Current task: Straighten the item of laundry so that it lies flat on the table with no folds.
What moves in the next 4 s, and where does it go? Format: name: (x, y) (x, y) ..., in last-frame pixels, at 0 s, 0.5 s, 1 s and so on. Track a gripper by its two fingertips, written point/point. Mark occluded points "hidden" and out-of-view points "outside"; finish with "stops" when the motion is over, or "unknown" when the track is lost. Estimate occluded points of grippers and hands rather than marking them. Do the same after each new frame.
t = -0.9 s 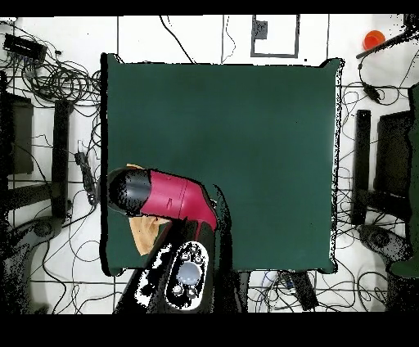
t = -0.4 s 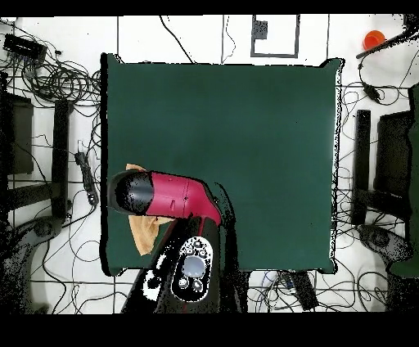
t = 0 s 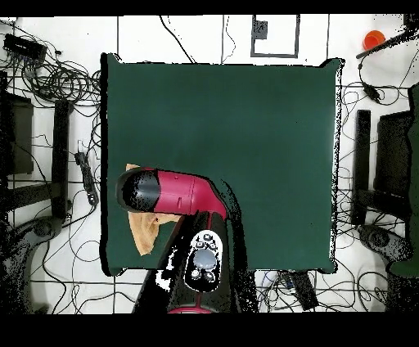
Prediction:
gripper: (163, 178)/(175, 185) (162, 177)/(174, 183) (163, 175)/(175, 181) (158, 175)/(171, 180) (161, 177)/(173, 183) (159, 177)/(171, 183) (156, 175)/(168, 180) (152, 175)/(164, 181) (155, 184)/(167, 189)

